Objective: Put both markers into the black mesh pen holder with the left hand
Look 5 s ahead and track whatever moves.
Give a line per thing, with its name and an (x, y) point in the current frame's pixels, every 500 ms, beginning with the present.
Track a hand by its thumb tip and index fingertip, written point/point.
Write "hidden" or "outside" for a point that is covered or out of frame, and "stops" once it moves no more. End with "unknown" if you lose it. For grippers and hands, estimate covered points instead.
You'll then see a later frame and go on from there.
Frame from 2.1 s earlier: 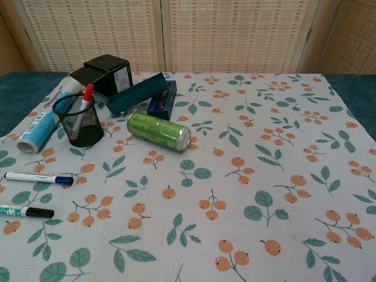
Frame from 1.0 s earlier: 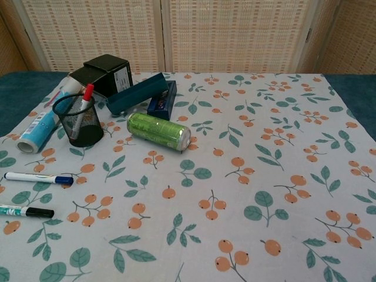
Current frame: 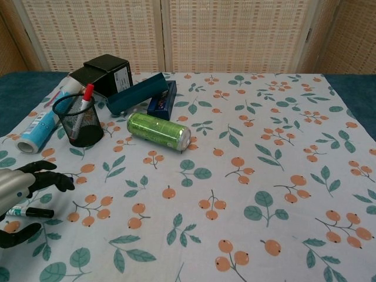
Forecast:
green and white marker with black cap: (19, 211) (19, 211) (19, 211) (17, 211) (13, 201) (19, 139) (51, 70) (75, 79) (76, 97) (77, 110) (77, 110)
left robot hand: (40, 226)/(73, 189) (32, 218)/(56, 197) (29, 218)/(48, 201) (26, 218)/(39, 208) (21, 209)/(29, 204) (26, 147)/(35, 140) (55, 71)/(64, 65) (78, 73)/(83, 69) (66, 81)/(77, 69) (43, 102)/(63, 78) (22, 190)/(45, 161)

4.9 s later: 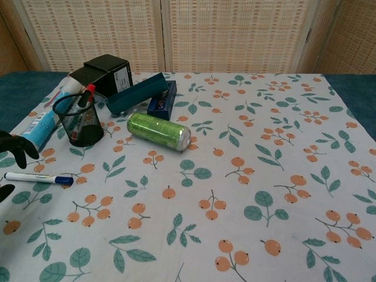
white marker with blue cap: (39, 179) (39, 179) (42, 174) (41, 174) (33, 172) (19, 123) (14, 44) (67, 69) (72, 88) (76, 103) (77, 106)
left robot hand: (13, 187)/(38, 157) (54, 202)/(74, 177) (53, 186)/(73, 163) (56, 190)/(75, 167) (49, 186)/(56, 180) (28, 134)/(35, 128) (14, 48)/(18, 39) (71, 64)/(76, 57) (76, 80)/(88, 61) (45, 76)/(64, 38) outside

